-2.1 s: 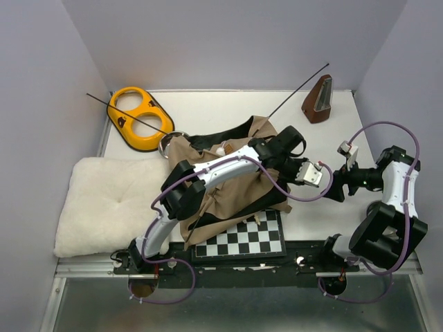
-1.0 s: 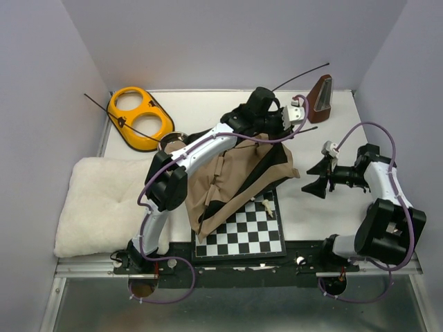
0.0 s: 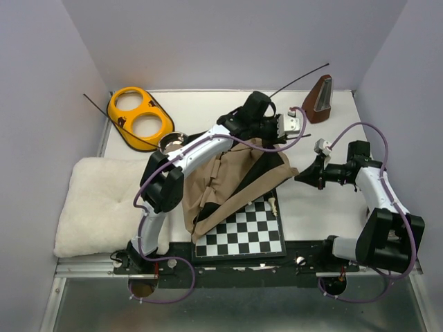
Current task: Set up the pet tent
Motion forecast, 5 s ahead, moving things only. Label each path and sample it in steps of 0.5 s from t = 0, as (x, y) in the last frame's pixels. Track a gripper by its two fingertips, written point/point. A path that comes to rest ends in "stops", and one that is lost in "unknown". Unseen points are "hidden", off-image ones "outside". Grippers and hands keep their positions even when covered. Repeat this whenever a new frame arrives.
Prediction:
tan fabric pet tent with black poles: (230, 172) (230, 172) (230, 172) (230, 172) (231, 172) (231, 172) (230, 174) (233, 173) (239, 171) (257, 168) (267, 175)
shiny steel pet bowl: (173, 146) (172, 146) (172, 146) (172, 146) (173, 147) (175, 147) (179, 145) (181, 144) (184, 145) (191, 151) (200, 159)
robot's left gripper: (286, 141)/(286, 141) (277, 152)/(277, 152) (276, 163)/(276, 163) (274, 164)/(274, 164) (276, 167)/(276, 167) (278, 171)/(278, 171) (281, 177)/(281, 177) (285, 173)/(285, 173) (284, 158)/(275, 172) (225, 107)/(228, 131) (171, 135)/(172, 153)
robot's right gripper: (295, 177)/(295, 177) (299, 178)/(299, 178) (300, 179)/(300, 179) (301, 180)/(301, 180) (302, 183)/(302, 183) (300, 188)/(300, 186) (298, 190)/(300, 181) (292, 187)/(294, 177) (299, 181)/(299, 181) (323, 166)/(323, 166) (333, 167)/(333, 167)

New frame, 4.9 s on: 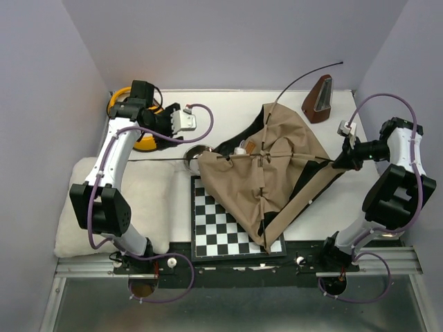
tan fabric pet tent with black poles: (269, 172) (264, 183) (261, 191) (259, 192) (258, 194) (258, 195) (258, 194) (269, 197) (279, 196) (290, 195) (297, 195)
brown wooden metronome: (318, 100) (318, 100) (318, 100) (318, 100) (318, 100) (318, 100) (318, 100) (322, 102) (326, 103) (331, 104) (335, 105)
robot's left gripper: (177, 125)/(179, 145) (168, 149)/(168, 161) (175, 152)/(175, 161) (159, 150)/(159, 158) (155, 150)/(155, 154) (153, 153)/(153, 153) (154, 152)/(154, 152) (170, 143)/(170, 143) (180, 145)/(180, 145) (209, 146)/(209, 146) (224, 152)/(224, 152)
robot's right gripper: (333, 164)/(333, 164) (331, 175)/(336, 164) (309, 161)/(315, 143) (253, 164)/(255, 147) (241, 174)/(243, 159) (243, 172)/(243, 170) (246, 171)/(246, 171) (245, 170)/(245, 161) (248, 164)/(248, 162) (246, 160)/(246, 157) (247, 156)/(247, 154)

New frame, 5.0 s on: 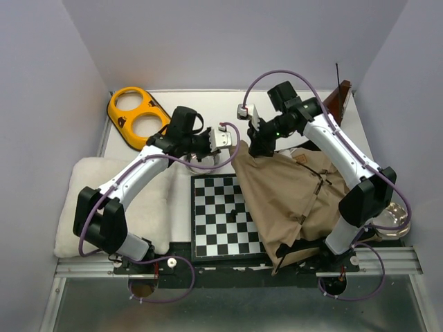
tan fabric pet tent with black poles: (297, 195) (293, 196) (294, 193) (304, 194) (314, 195) (319, 198) (321, 198) (314, 198) (306, 199) (305, 200) (309, 201)
robot's left gripper: (224, 152)/(224, 152) (220, 144)/(220, 151) (161, 154)/(161, 154) (177, 151)/(177, 151) (208, 150)/(208, 150) (225, 154)/(225, 154) (237, 157)/(237, 157) (243, 156)/(244, 159) (228, 153)/(229, 160) (209, 165)/(209, 165) (193, 164)/(194, 171)
robot's right gripper: (247, 156)/(247, 154) (242, 154)/(242, 154) (243, 144)/(243, 144) (249, 152)/(248, 142) (261, 152)/(260, 145) (259, 151)/(259, 145) (259, 146)/(259, 144) (256, 149)/(256, 149) (241, 155)/(241, 155) (240, 157)/(240, 157) (246, 155)/(246, 155)

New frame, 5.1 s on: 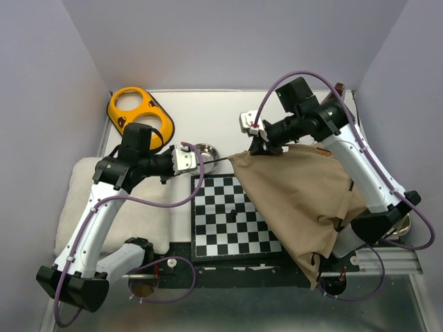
tan fabric pet tent with black poles: (310, 201) (312, 203) (317, 208) (320, 206) (325, 200) (334, 195) (344, 192) (347, 190) (349, 188) (352, 190) (363, 191)
robot's left gripper: (192, 169)/(192, 169) (200, 168)/(200, 168) (205, 162)/(205, 162) (205, 160)/(205, 160) (206, 158)/(206, 158) (210, 159)/(210, 159) (222, 156)/(222, 156) (222, 153)/(222, 153) (222, 152)/(222, 152) (179, 124)/(197, 143) (223, 135)/(230, 158)
robot's right gripper: (247, 156)/(247, 156) (255, 164)/(251, 139) (265, 173)/(260, 144) (266, 176)/(263, 148) (259, 163)/(259, 142) (249, 151)/(249, 137) (246, 154)/(245, 144) (234, 155)/(233, 145) (228, 148)/(228, 148) (229, 151)/(229, 151) (243, 165)/(243, 165)

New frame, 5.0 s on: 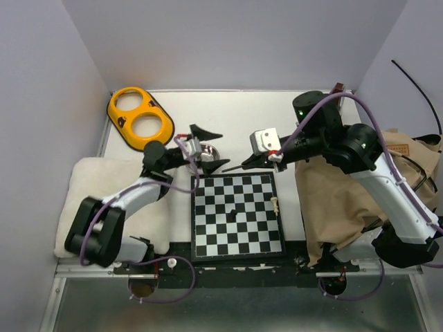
tan fabric pet tent with black poles: (363, 191) (365, 191) (365, 191) (362, 192) (352, 188) (346, 185) (347, 185) (352, 187) (356, 187) (360, 188) (390, 190)
robot's left gripper: (222, 135)/(229, 158) (280, 102)/(278, 127) (302, 131)/(293, 151) (298, 141)/(298, 141) (270, 140)/(270, 140) (255, 149)/(255, 149) (251, 151)/(251, 151) (251, 150)/(251, 150) (251, 149)/(251, 149) (252, 148)/(252, 148) (241, 143)/(241, 143)
robot's right gripper: (243, 165)/(243, 165) (246, 174)/(246, 174) (247, 181)/(247, 181) (248, 183)/(248, 183) (247, 174)/(247, 174) (249, 150)/(249, 150) (263, 138)/(263, 138) (268, 143)/(268, 143) (273, 144)/(273, 144) (278, 144)/(278, 144) (297, 144)/(297, 144)

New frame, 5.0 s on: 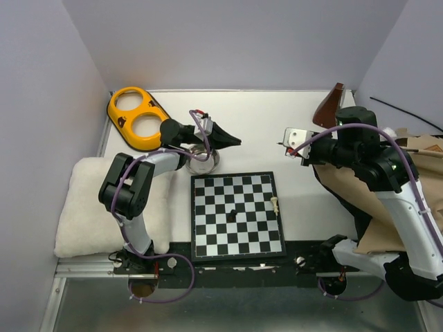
tan fabric pet tent with black poles: (390, 190) (390, 190) (392, 192) (392, 192) (387, 185) (375, 177) (372, 177) (375, 177) stops
robot's left gripper: (241, 143)/(241, 143) (280, 129)/(275, 152) (304, 123)/(302, 144) (313, 130)/(310, 145) (306, 145)/(306, 145) (280, 131)/(280, 131) (274, 140)/(274, 140) (269, 147)/(269, 147) (268, 147)/(268, 147) (269, 146)/(269, 146) (273, 143)/(273, 143)
robot's right gripper: (297, 144)/(297, 144) (296, 144)/(296, 144) (298, 143)/(298, 143) (297, 145)/(297, 145) (301, 128)/(301, 128) (303, 124)/(303, 124) (299, 127)/(299, 127) stops

